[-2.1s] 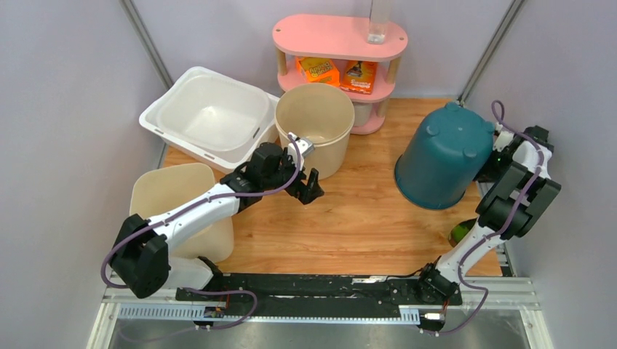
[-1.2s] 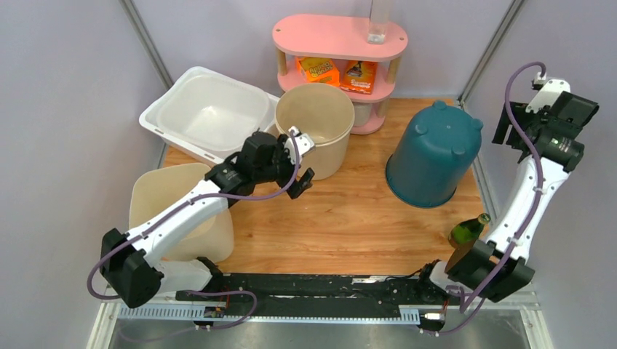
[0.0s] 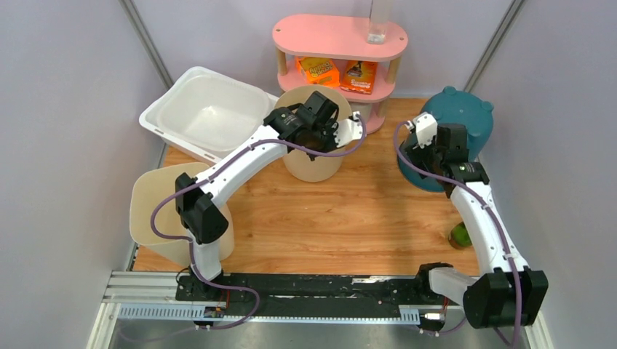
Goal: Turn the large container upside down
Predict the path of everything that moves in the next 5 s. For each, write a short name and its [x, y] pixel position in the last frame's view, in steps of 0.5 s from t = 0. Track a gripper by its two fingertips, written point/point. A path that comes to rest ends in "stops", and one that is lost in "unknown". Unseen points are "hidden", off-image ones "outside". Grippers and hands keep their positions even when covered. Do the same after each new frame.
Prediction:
round cream bucket: [313, 132] [323, 116] [336, 121] [336, 157] [337, 194] [330, 202] [319, 195] [307, 187] [303, 216] [313, 251] [323, 278]
robot's left gripper: [324, 150]/[324, 152] [332, 149]/[332, 149] [322, 133]/[322, 133] [316, 151]/[316, 151] [315, 168]/[315, 168] [326, 173]/[327, 173] [325, 153]/[327, 156] [309, 123]/[320, 136] [283, 146]/[297, 164] [270, 127]/[288, 151] [262, 196]/[271, 219]
robot's right gripper: [423, 164]/[446, 151] [405, 146]/[429, 137] [385, 167]/[403, 164] [381, 168]/[396, 170] [359, 177]/[371, 177] [356, 201]/[365, 204] [356, 203]/[365, 206] [360, 201]/[372, 201] [361, 200]/[373, 198] [361, 195]/[374, 192] [357, 254]/[349, 224]

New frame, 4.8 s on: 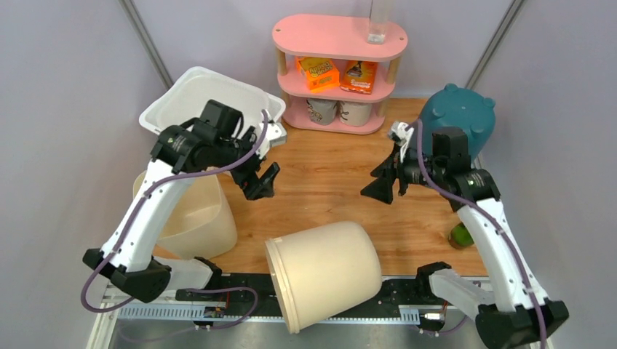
round cream bucket: [322, 274] [325, 284] [318, 269] [322, 274] [328, 273] [339, 239] [342, 202] [340, 191] [331, 193] [331, 206] [332, 221]
robot's left gripper: [260, 169]/[274, 193] [259, 221]/[258, 250] [261, 220]/[258, 251] [279, 232]/[260, 255] [284, 253]/[276, 259] [302, 221]/[302, 221] [314, 183]/[314, 183] [317, 173]/[317, 173] [304, 172]/[304, 172] [296, 188]/[296, 188] [299, 187]/[298, 208]
robot's right gripper: [360, 193]/[369, 176] [358, 270]/[345, 241] [340, 219]/[344, 193] [345, 220]/[353, 198] [345, 219]/[354, 198] [387, 160]/[405, 152] [391, 163]/[409, 159] [391, 166]/[410, 162] [375, 176]/[391, 170] [354, 167]/[363, 162] [354, 176]/[361, 175]

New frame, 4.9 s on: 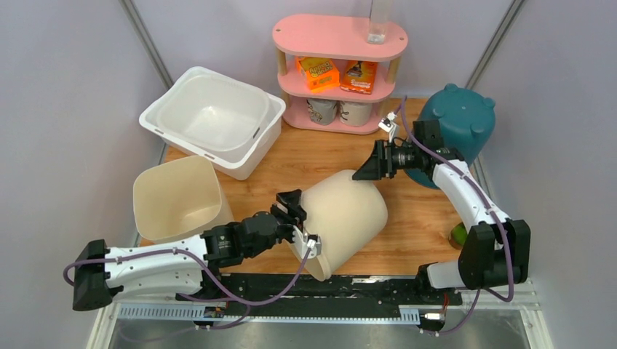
round cream bucket: [335, 222] [314, 219] [300, 226] [332, 193] [330, 190] [326, 187] [316, 174] [323, 163] [323, 160] [319, 159] [317, 160]
robot's left gripper: [300, 190]/[299, 208] [292, 167]/[288, 195] [286, 188]/[274, 216] [325, 164]/[312, 189] [295, 158]/[283, 184] [289, 138]/[298, 173] [263, 172]/[286, 177] [291, 170]/[302, 168] [286, 175]/[290, 175] [286, 172]/[289, 174] [293, 181]/[294, 182]
robot's right gripper: [352, 177]/[359, 175] [367, 164]/[374, 165] [368, 168]/[376, 168] [369, 175]/[378, 174] [372, 148]/[383, 144] [368, 154]/[380, 151] [355, 163]/[366, 158] [351, 179]/[360, 174] [363, 156]/[375, 150] [376, 154]/[393, 150] [368, 177]/[384, 173]

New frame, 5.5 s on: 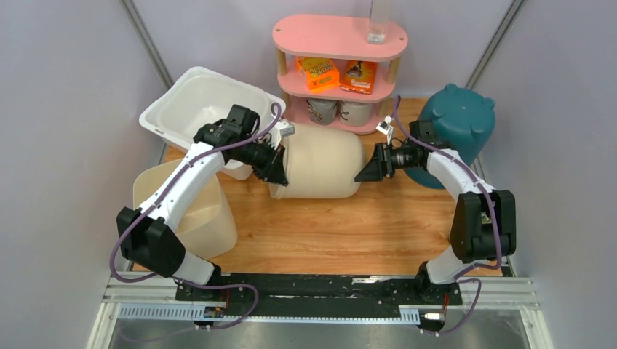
round cream bucket: [316, 161] [313, 157] [324, 156] [343, 158] [347, 153] [350, 148] [356, 150] [358, 150] [358, 150] [352, 147] [345, 147]
robot's left gripper: [287, 183]/[288, 184] [276, 184]/[277, 185] [273, 187]/[280, 191] [274, 181]/[286, 187] [286, 122]/[303, 140] [319, 134]/[324, 141] [324, 156]/[325, 157] [328, 181]/[329, 181] [327, 179]/[327, 179] [319, 184]/[320, 184] [299, 200]/[315, 196]
robot's right gripper: [354, 179]/[359, 176] [345, 176]/[351, 171] [326, 169]/[327, 157] [333, 157]/[341, 147] [368, 172]/[387, 165] [367, 172]/[384, 172] [377, 141]/[397, 140] [360, 146]/[375, 140] [375, 122]/[394, 112] [366, 135]/[384, 129] [334, 143]/[348, 134]

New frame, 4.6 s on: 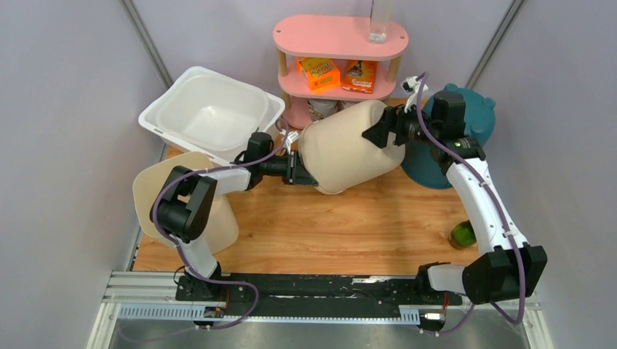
round cream bucket: [351, 147] [343, 148] [341, 148] [361, 146] [371, 145] [379, 145] stops
square cream bin: [185, 204] [185, 204] [185, 204] [185, 204] [185, 204] [185, 204] [201, 202] [255, 195] [300, 191] [312, 195] [308, 204]
robot's left gripper: [317, 185]/[318, 185] [297, 197]/[314, 194] [286, 152]/[307, 157] [322, 138]/[332, 158] [348, 132]/[360, 155] [253, 142]/[269, 174] [214, 203]/[222, 219] [261, 204]/[261, 204] [300, 195]/[300, 195] [297, 208]/[300, 212] [276, 214]/[290, 220]
robot's right gripper: [362, 134]/[379, 127] [334, 143]/[348, 134] [355, 115]/[372, 105] [378, 108]/[396, 99] [380, 108]/[399, 99] [378, 117]/[396, 109] [376, 120]/[394, 113] [375, 123]/[391, 117] [369, 148]/[383, 139] [342, 191]/[356, 179] [345, 207]/[360, 198]

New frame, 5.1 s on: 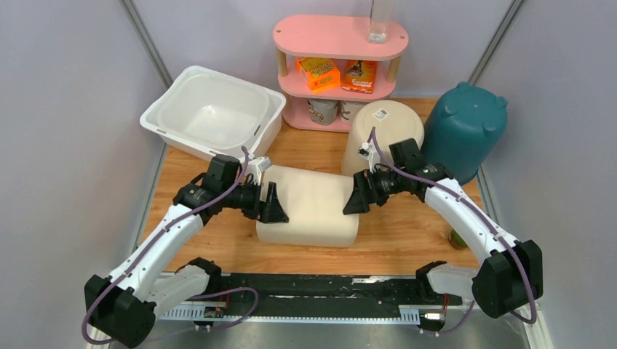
teal bucket: [457, 135] [457, 135] [457, 135] [457, 135] [457, 135] [458, 135] [462, 134] [469, 133] stops
round cream bucket: [383, 148] [383, 148] [383, 148] [383, 148] [386, 148] [388, 147] [391, 144] [398, 136] stops
square cream bin: [308, 205] [302, 195] [296, 188] [292, 177] [327, 190] [335, 189] [344, 185] [364, 178] [370, 176] [367, 177] [359, 185]
white plastic basin: [210, 115] [210, 115] [210, 115] [207, 112] [206, 112] [206, 112] [206, 112] [206, 112] [206, 112] [204, 83] [179, 38]
robot's left gripper: [272, 214]/[288, 219] [276, 212]/[277, 212] [270, 220]/[278, 217] [240, 222]/[262, 218] [237, 210]/[261, 209] [239, 186]/[262, 190] [215, 123]/[242, 134] [228, 122]/[247, 132] [240, 137]/[246, 140] [231, 111]/[232, 111] [201, 70]/[204, 71]
robot's right gripper: [344, 212]/[356, 204] [340, 202]/[348, 199] [326, 182]/[333, 178] [290, 178]/[295, 171] [266, 187]/[268, 179] [288, 163]/[291, 152] [272, 210]/[271, 191] [304, 205]/[310, 188] [309, 199]/[317, 181] [304, 190]/[313, 169] [305, 156]/[318, 138]

